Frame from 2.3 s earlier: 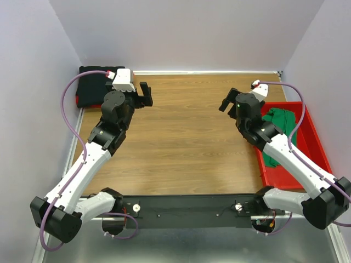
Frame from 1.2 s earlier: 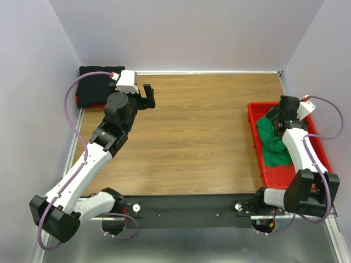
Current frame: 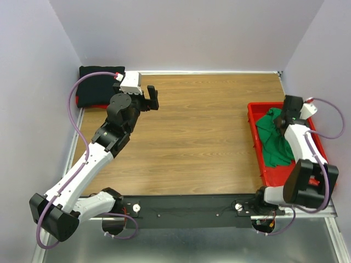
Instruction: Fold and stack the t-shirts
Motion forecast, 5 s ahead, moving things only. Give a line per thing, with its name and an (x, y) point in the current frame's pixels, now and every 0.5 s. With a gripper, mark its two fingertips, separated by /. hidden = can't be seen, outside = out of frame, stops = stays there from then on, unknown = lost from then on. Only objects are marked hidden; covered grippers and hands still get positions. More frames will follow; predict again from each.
green t-shirt: (276, 136) (279, 112) (238, 54) (173, 99) (198, 127) stops
robot's left gripper: (135, 89)/(156, 90) (136, 89)/(156, 91) (133, 88)/(153, 90) (130, 88)/(151, 89) (138, 96)/(157, 96) (140, 115)/(158, 113) (137, 114)/(154, 110) (139, 118)/(156, 114) (142, 125)/(159, 121) (148, 133)/(163, 130) (147, 143)/(161, 140)
robot's right gripper: (281, 125)/(281, 125) (296, 62)/(296, 62) (234, 16)/(234, 16) (204, 41)/(204, 41) (220, 104)/(227, 106) (178, 129)/(186, 128) (176, 131)/(184, 129) (181, 131)/(183, 131) (196, 115)/(196, 115) (242, 97)/(242, 97) (244, 97)/(244, 97)

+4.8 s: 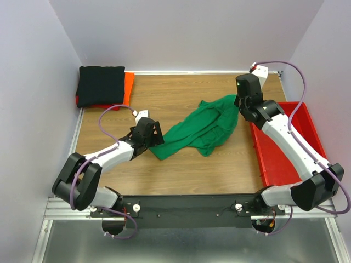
green t-shirt: (200, 127) (200, 127) (187, 121) (175, 116) (174, 119) (173, 119) (173, 119) (173, 119) (172, 119) (172, 117) (177, 116)
robot's left gripper: (146, 140)/(161, 137) (159, 137)/(159, 137) (151, 94)/(151, 94) (111, 65)/(111, 65) (135, 76)/(140, 74) (133, 131)/(138, 128) (140, 147)/(145, 144) (140, 147)/(145, 144) (140, 136)/(140, 136) (103, 100)/(103, 100) (99, 88)/(99, 88)
robot's right gripper: (243, 97)/(243, 97) (242, 96)/(242, 96) (246, 92)/(246, 92) (257, 84)/(257, 84) (239, 102)/(239, 102) (235, 110)/(235, 110) (231, 111)/(231, 111) (229, 111)/(229, 111) (229, 111)/(229, 111) (235, 105)/(235, 105) (246, 91)/(246, 91)

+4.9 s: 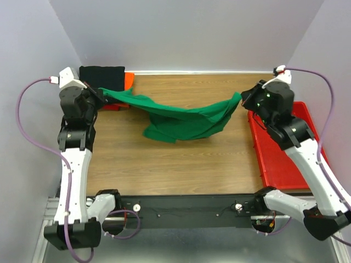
green t-shirt: (180, 116) (163, 113) (168, 104) (183, 63) (188, 100) (189, 119) (191, 119) (189, 116) stops
robot's left gripper: (100, 89)/(100, 89) (96, 67)/(96, 67) (119, 29)/(119, 29) (112, 18)/(112, 18) (131, 114)/(131, 114) (123, 134)/(123, 134) (124, 124)/(124, 124) (127, 116)/(127, 116) (129, 115)/(129, 115) (130, 112)/(130, 112) (130, 110)/(130, 110)
robot's right gripper: (244, 92)/(244, 92) (255, 60)/(255, 60) (217, 31)/(217, 31) (249, 15)/(249, 15) (230, 122)/(230, 122) (233, 143)/(233, 143) (234, 138)/(234, 138) (234, 128)/(234, 128) (239, 123)/(239, 123) (242, 122)/(242, 122) (242, 122)/(242, 122)

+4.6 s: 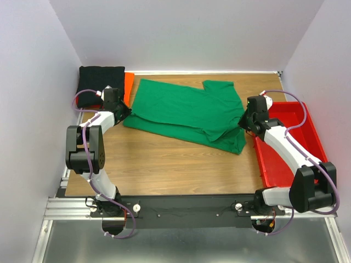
robot's left gripper: (130, 112)/(130, 112) (131, 110)/(131, 110) (132, 110)/(132, 110) (130, 109)/(134, 106) (132, 116)/(135, 114) (142, 110)/(144, 109) (141, 105)/(143, 104) (141, 106)/(144, 105) stops
robot's right gripper: (242, 122)/(242, 122) (242, 122)/(242, 122) (242, 124)/(242, 124) (242, 125)/(242, 125) (231, 117)/(240, 122) (219, 130)/(225, 133) (221, 132)/(221, 132) (221, 120)/(221, 120) (221, 115)/(221, 115) (222, 118)/(228, 122) (213, 125)/(220, 129)

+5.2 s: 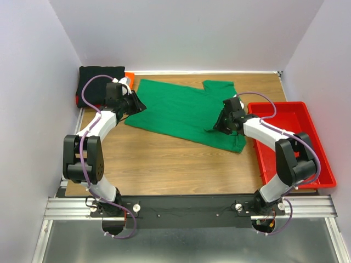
green t-shirt: (189, 114) (189, 114) (189, 114) (189, 114) (188, 115) (186, 118) (187, 125) (189, 127) (187, 128) (185, 130) (179, 133)
robot's left gripper: (143, 108)/(146, 107) (144, 108)/(146, 107) (145, 112)/(148, 111) (141, 115)/(145, 113) (141, 121)/(144, 119) (134, 135)/(137, 133) (129, 142)/(132, 140) (136, 127)/(139, 125) (140, 134)/(143, 132) (139, 146)/(140, 145) (136, 155)/(138, 153)
robot's right gripper: (215, 127)/(218, 129) (213, 118)/(213, 118) (211, 117)/(213, 117) (209, 112)/(218, 115) (204, 127)/(215, 130) (201, 133)/(213, 135) (201, 145)/(215, 146) (205, 137)/(222, 139) (205, 144)/(221, 145) (201, 144)/(218, 144) (194, 149)/(210, 148)

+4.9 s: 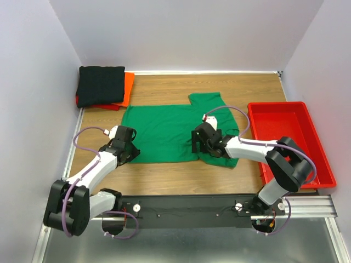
green t-shirt: (179, 133) (179, 135) (179, 137) (175, 137) (176, 141) (179, 144) stops
robot's left gripper: (136, 154)/(138, 153) (135, 143)/(138, 140) (135, 142)/(138, 139) (127, 142)/(130, 139) (127, 148)/(130, 145) (129, 141)/(132, 138) (121, 108)/(124, 105) (121, 112)/(125, 110) (121, 117)/(125, 114) (120, 114)/(124, 112) (120, 114)/(124, 111)
robot's right gripper: (194, 149)/(211, 148) (194, 153)/(210, 151) (189, 146)/(206, 144) (194, 151)/(210, 150) (201, 155)/(217, 157) (205, 149)/(222, 151) (201, 109)/(217, 112) stops

